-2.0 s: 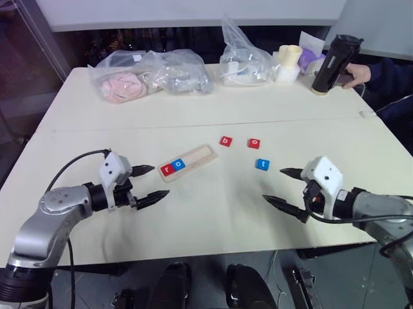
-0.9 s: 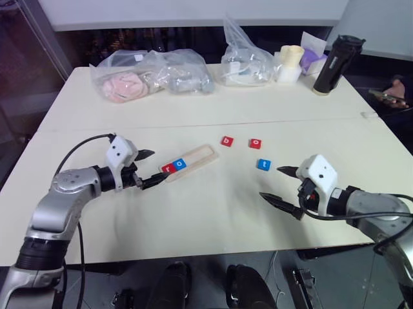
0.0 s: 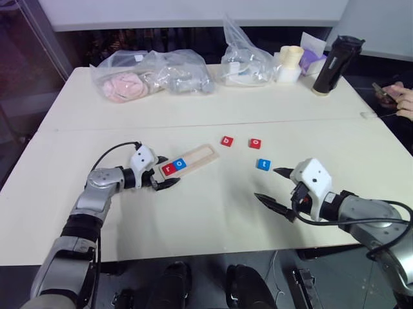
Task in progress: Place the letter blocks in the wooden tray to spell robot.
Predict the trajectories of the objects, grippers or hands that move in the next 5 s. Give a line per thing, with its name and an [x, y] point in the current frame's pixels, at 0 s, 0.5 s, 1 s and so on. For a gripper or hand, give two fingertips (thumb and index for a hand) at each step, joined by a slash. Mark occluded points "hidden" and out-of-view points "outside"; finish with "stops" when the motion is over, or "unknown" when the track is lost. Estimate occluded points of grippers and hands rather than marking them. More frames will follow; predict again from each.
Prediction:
wooden tray: [188, 163] [190, 163] [192, 169] [220, 194] [229, 204] [230, 206] [230, 206] [230, 206] [229, 206] [225, 205] [221, 204]
red letter r block: [168, 169] [170, 169] [172, 175] [197, 196] [205, 203] [206, 205] [206, 205] [206, 205] [204, 205] [201, 205] [197, 205]
blue letter o block: [179, 164] [181, 164] [184, 170] [210, 194] [219, 202] [219, 204] [219, 204] [219, 204] [218, 204] [214, 204] [212, 203]
smartphone: [385, 94] [378, 97] [379, 96] [387, 98] [385, 99] [383, 100] [383, 97] [384, 95] [383, 93] [377, 91] [370, 88]
left gripper: [169, 159]/[181, 178] [170, 158]/[182, 178] [174, 165]/[183, 184] [201, 186]/[206, 209] [210, 192]/[213, 218] [212, 194]/[215, 220] [208, 192]/[212, 222] [194, 193]/[198, 223] [168, 187]/[173, 217] [162, 186]/[168, 216] [163, 187]/[170, 218]
right gripper: [273, 170]/[254, 193] [272, 171]/[252, 194] [271, 171]/[252, 194] [269, 169]/[250, 192] [270, 172]/[252, 196] [270, 171]/[251, 195] [269, 170]/[250, 195] [263, 164]/[244, 187] [247, 135]/[225, 150] [235, 128]/[215, 140] [226, 132]/[211, 144]
hand on the left: [383, 89]/[377, 97] [383, 91]/[378, 100] [383, 91]/[378, 100] [386, 91]/[381, 103] [384, 91]/[381, 103] [380, 91]/[375, 102] [378, 90]/[378, 101] [379, 89]/[378, 101] [378, 85]/[378, 98] [371, 83]/[373, 96] [365, 80]/[365, 94]
hand on the right: [396, 98]/[391, 87] [388, 101]/[379, 97] [390, 98]/[383, 93] [405, 103]/[407, 94] outside outside outside outside outside outside outside

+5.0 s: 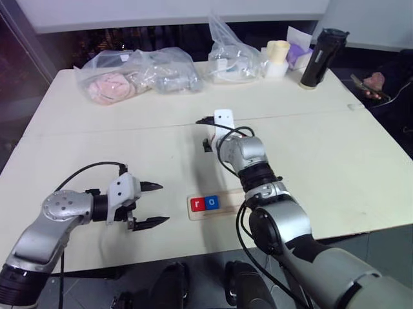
red letter b block: hidden hidden hidden [288, 166] [286, 190] [285, 197] [283, 196] [283, 196] [282, 194] [259, 190] [230, 199]
left gripper: [163, 187]/[170, 218] [165, 185]/[172, 216] [168, 183]/[177, 213] [170, 190]/[177, 220] [170, 189]/[175, 220] [172, 185]/[177, 216] [175, 183]/[181, 213] [170, 191]/[176, 221] [168, 192]/[173, 223] [168, 190]/[174, 221] [171, 190]/[177, 220]
right gripper: [226, 132]/[211, 144] [221, 135]/[216, 145] [231, 133]/[225, 143] [281, 156]/[273, 166] [288, 185]/[278, 195] [301, 177]/[279, 201] [292, 185]/[289, 214] [283, 182]/[281, 211] [281, 186]/[281, 202] [257, 183]/[259, 198] [228, 191]/[231, 206]

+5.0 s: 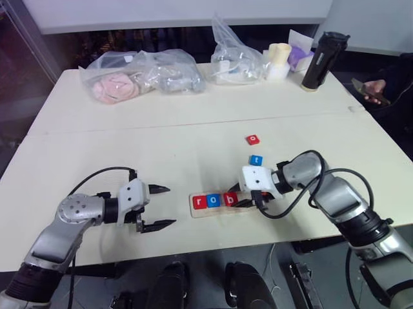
red letter o block: [253, 140] [253, 140] [253, 140] [252, 140] [252, 140] [249, 139] [268, 142] [284, 184] [283, 199] stops
left gripper: [171, 190]/[177, 220] [170, 191]/[176, 221] [170, 189]/[177, 220] [172, 189]/[179, 219] [174, 188]/[181, 218] [174, 188]/[181, 218] [177, 189]/[183, 220] [179, 188]/[186, 218] [184, 183]/[190, 215] [185, 175]/[190, 208] [185, 170]/[191, 203]
right gripper: [228, 191]/[231, 206] [225, 189]/[228, 204] [222, 183]/[227, 214] [237, 160]/[232, 182] [254, 129]/[239, 142] [253, 132]/[239, 143] [270, 136]/[262, 145] [286, 178]/[276, 188] [290, 185]/[268, 198] [289, 185]/[277, 207] [288, 185]/[285, 214]
hand on the left: [365, 84]/[365, 98] [366, 84]/[366, 98] [366, 84]/[366, 98] [366, 83]/[362, 94] [367, 81]/[357, 88] [361, 82]/[357, 93] [365, 82]/[366, 98] [363, 84]/[363, 98] [362, 82]/[362, 97] [363, 83]/[364, 98] [365, 83]/[366, 98]

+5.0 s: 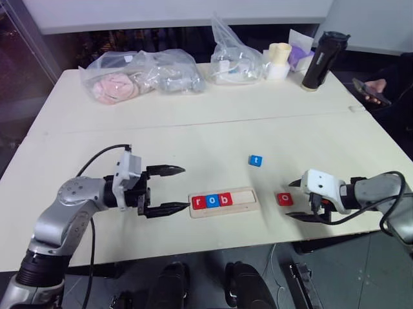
red letter o block: [285, 199] [274, 192] [254, 191] [245, 195] [237, 198] [236, 198] [236, 198] stops
blue letter t block: [255, 161] [255, 161] [254, 161] [254, 161] [254, 161] [254, 161] [254, 161] [254, 161] [254, 160] [256, 159] [285, 187]
left gripper: [185, 170]/[191, 203] [187, 168]/[192, 202] [189, 168]/[193, 203] [188, 174]/[192, 210] [187, 179]/[191, 215] [186, 176]/[191, 213] [186, 171]/[192, 207] [188, 170]/[193, 205] [190, 168]/[196, 203] [188, 173]/[194, 207] [189, 172]/[195, 207]
right gripper: [288, 185]/[285, 214] [276, 182]/[275, 203] [253, 183]/[255, 199] [244, 187]/[246, 203] [236, 190]/[237, 205] [234, 189]/[236, 207] [231, 182]/[235, 211] [254, 133]/[238, 154] [258, 149]/[240, 160] [258, 154]/[248, 162] [288, 182]/[279, 191]

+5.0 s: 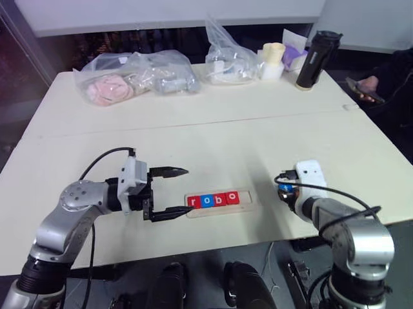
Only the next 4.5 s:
blue letter t block: [285, 187] [285, 196] [287, 196] [288, 197] [287, 194] [270, 189] [254, 197] stops
smartphone: [365, 90] [366, 91] [369, 91] [371, 93] [372, 93] [372, 94] [374, 95] stops
right gripper: [288, 182]/[279, 191] [290, 183]/[267, 196] [288, 185]/[285, 215] [288, 184]/[285, 211] [284, 186]/[283, 202] [265, 182]/[267, 196] [249, 190]/[252, 205] [245, 188]/[248, 204] [246, 183]/[249, 207] [250, 173]/[252, 203]
hand on the left: [358, 82]/[360, 96] [359, 82]/[361, 97] [362, 82]/[365, 97] [364, 84]/[367, 98] [366, 85]/[368, 100] [366, 86]/[368, 100] [367, 87]/[370, 101] [367, 87]/[370, 101] [368, 87]/[370, 101] [370, 88]/[372, 102]

